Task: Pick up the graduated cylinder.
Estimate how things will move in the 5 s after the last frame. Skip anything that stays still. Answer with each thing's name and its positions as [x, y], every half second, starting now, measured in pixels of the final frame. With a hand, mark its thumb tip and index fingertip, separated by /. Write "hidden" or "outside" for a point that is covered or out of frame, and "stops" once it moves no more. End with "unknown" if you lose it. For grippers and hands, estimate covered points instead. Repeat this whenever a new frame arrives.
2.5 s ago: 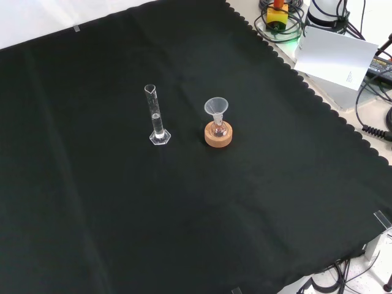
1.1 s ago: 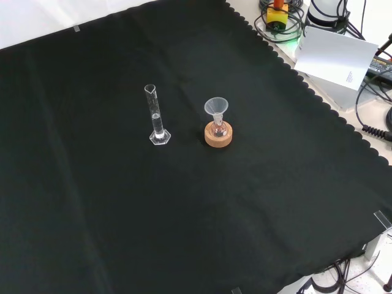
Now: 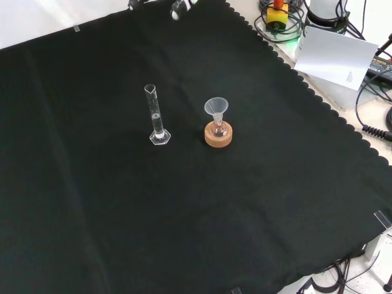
five-fingered robot hand: [175, 17]/[131, 8] [173, 45]/[129, 40] [162, 24]/[123, 18] [156, 20]/[116, 17] [166, 69]/[130, 69] [166, 79]/[129, 79] [169, 89]/[133, 92] [170, 97]/[136, 101] [171, 102]/[137, 108] [172, 106]/[135, 112] [171, 108]/[136, 114]

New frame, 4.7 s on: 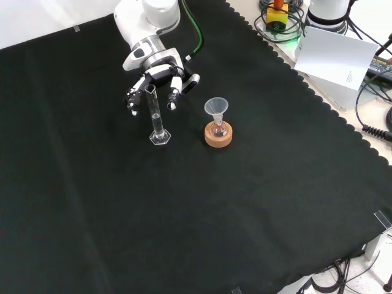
five-fingered robot hand: [173, 107]/[134, 113] [171, 109]/[136, 115] [170, 111]/[137, 117] [169, 112]/[140, 119] [168, 113]/[142, 119] [167, 110]/[142, 117] [165, 106]/[141, 113] [165, 107]/[141, 115] [166, 110]/[143, 117] [167, 113]/[144, 120] [167, 114]/[146, 121]

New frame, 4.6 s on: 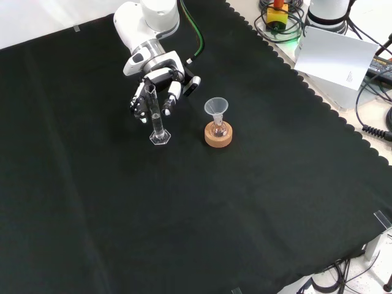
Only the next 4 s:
glass graduated cylinder: [156, 116] [157, 116] [157, 116] [157, 116] [155, 111] [153, 98] [155, 84] [166, 71] [176, 62]
five-fingered robot hand: [167, 113]/[145, 121] [167, 114]/[146, 121] [166, 115]/[147, 122] [165, 115]/[149, 123] [163, 112]/[147, 119] [162, 100]/[145, 106] [165, 87]/[147, 91] [176, 74]/[159, 78] [186, 66]/[168, 69]

